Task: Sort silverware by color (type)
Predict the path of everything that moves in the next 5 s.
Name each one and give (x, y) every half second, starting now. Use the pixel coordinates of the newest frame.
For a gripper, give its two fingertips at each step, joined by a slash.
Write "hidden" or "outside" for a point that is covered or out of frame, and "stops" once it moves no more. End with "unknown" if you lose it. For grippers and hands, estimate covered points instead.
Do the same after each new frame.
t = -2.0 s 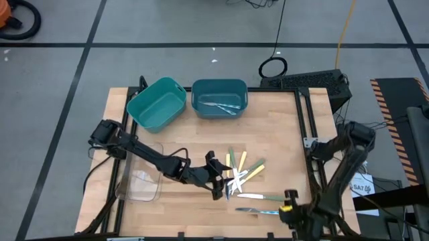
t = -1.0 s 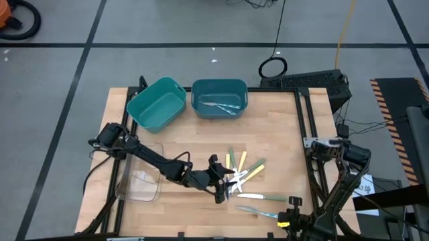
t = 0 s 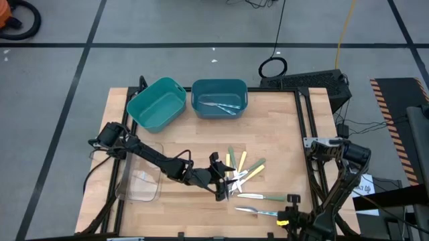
knife with blue dotted handle: (261, 212) (260, 209) (259, 194) (258, 179) (255, 164) (248, 150) (241, 136) (234, 116) (230, 98) (230, 91) (227, 92)
robot's left gripper: (236, 170)/(238, 180) (236, 171)/(238, 181) (238, 175)/(239, 186) (230, 163)/(231, 174) (223, 159)/(224, 169) (223, 164)/(224, 174) stops
robot's right gripper: (282, 214)/(282, 211) (282, 214)/(282, 211) (278, 213)/(277, 210) (275, 193)/(275, 191) (274, 157)/(275, 154) (271, 149)/(272, 147) (261, 147)/(262, 144) (249, 126)/(250, 123) (243, 106)/(244, 103) (242, 100)/(243, 98) (241, 100)/(243, 96)

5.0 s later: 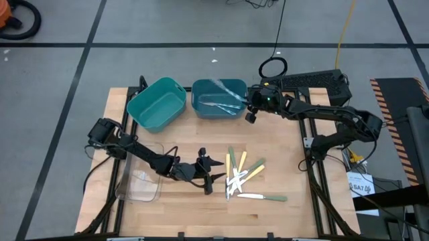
knife with blue dotted handle: (228, 91) (222, 99) (219, 102) stops
robot's left gripper: (224, 165)/(226, 174) (224, 165)/(226, 174) (224, 163)/(226, 172) (225, 164)/(226, 174) (243, 184)/(243, 194) (256, 193)/(255, 203) (255, 191)/(254, 201) (257, 194)/(256, 204) (244, 191)/(242, 201) (225, 185)/(224, 197) (217, 167)/(218, 178)
robot's right gripper: (241, 100)/(243, 97) (240, 102)/(242, 98) (249, 144)/(249, 140) (264, 183)/(264, 178) (276, 202)/(276, 197) (282, 206)/(281, 197) (282, 204)/(282, 197) stops

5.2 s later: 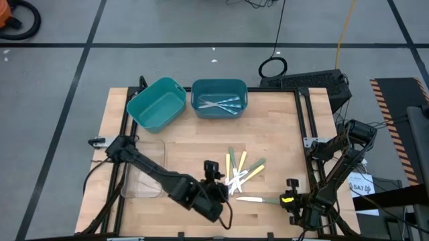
knife with green handle: (261, 200) (258, 203) (252, 205) (245, 202) (241, 195) (239, 195) (238, 195) (237, 193) (234, 184) (233, 184) (230, 179)
robot's left gripper: (226, 175)/(225, 185) (235, 184)/(235, 194) (237, 190)/(236, 200) (233, 196)/(232, 207) (229, 195)/(228, 205) (225, 186)/(223, 194) (224, 187)/(224, 190) (220, 187)/(220, 188) (218, 184)/(218, 184) (219, 186)/(219, 186) (220, 182)/(220, 183)
robot's right gripper: (280, 204)/(280, 200) (276, 210)/(275, 206) (270, 209)/(270, 205) (260, 204)/(259, 200) (256, 200)/(255, 196) (254, 200)/(254, 196) (253, 201)/(253, 197) (252, 199)/(252, 192) (252, 188)/(252, 179) (249, 184)/(249, 177) (244, 175)/(244, 174)

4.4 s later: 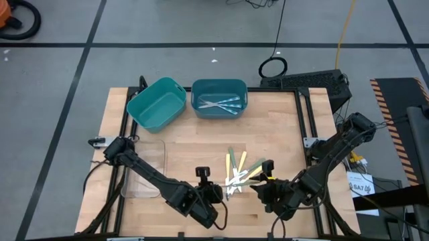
knife with green handle: (234, 185) (231, 180) (228, 175) (225, 169) (210, 154) (195, 137) (175, 115) (158, 97) (159, 98) (170, 108) (169, 109)
robot's left gripper: (218, 186)/(218, 186) (219, 185)/(219, 185) (210, 163)/(212, 172) (196, 154)/(196, 161) (183, 149)/(184, 155) (174, 149)/(176, 154) stops
robot's right gripper: (250, 184)/(250, 177) (246, 177)/(246, 176) (242, 166)/(242, 165) (244, 166)/(244, 164) (229, 167)/(229, 166) (214, 129)/(214, 128) (190, 98)/(190, 97) (173, 97)/(173, 95) (174, 95)/(174, 92) (179, 95)/(179, 87) (208, 126)/(206, 118)

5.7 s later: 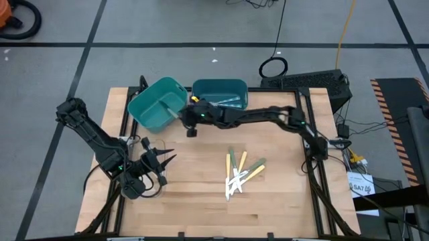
knife with green handle: (169, 110) (163, 112) stops
robot's left gripper: (175, 150)/(177, 155) (175, 150)/(178, 155) (177, 152)/(179, 157) (176, 148)/(178, 152) (173, 143)/(176, 147) (162, 129)/(164, 134) (160, 121)/(167, 130) (159, 121)/(166, 130) (155, 118)/(162, 126) (152, 121)/(159, 129) (153, 117)/(160, 125)
robot's right gripper: (178, 116)/(179, 111) (177, 117)/(178, 111) (173, 128)/(172, 121) (165, 125)/(165, 119) (175, 132)/(174, 126) (216, 145)/(214, 138) (234, 157)/(233, 150) (237, 158)/(235, 151) stops

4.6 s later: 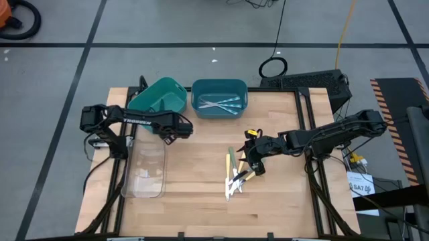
knife with green handle: (235, 169) (235, 169) (235, 169) (235, 169) (235, 169) (235, 170) (234, 170) (228, 171) (227, 168) (226, 165) (225, 163)
robot's left gripper: (153, 120)/(160, 128) (153, 117)/(159, 125) (156, 112)/(163, 120) (203, 131)/(205, 143) (229, 144)/(224, 154) (237, 148)/(233, 154) (233, 154)/(229, 158) (217, 148)/(217, 154) (214, 144)/(213, 150) (215, 140)/(214, 146) (220, 140)/(219, 146)
robot's right gripper: (238, 158)/(236, 151) (238, 158)/(236, 151) (238, 158)/(236, 151) (241, 159)/(240, 152) (257, 164)/(256, 158) (262, 161)/(261, 154) (263, 166)/(262, 159) (249, 169)/(249, 161) (240, 173)/(240, 166) (238, 171)/(238, 164) (230, 176)/(231, 169)

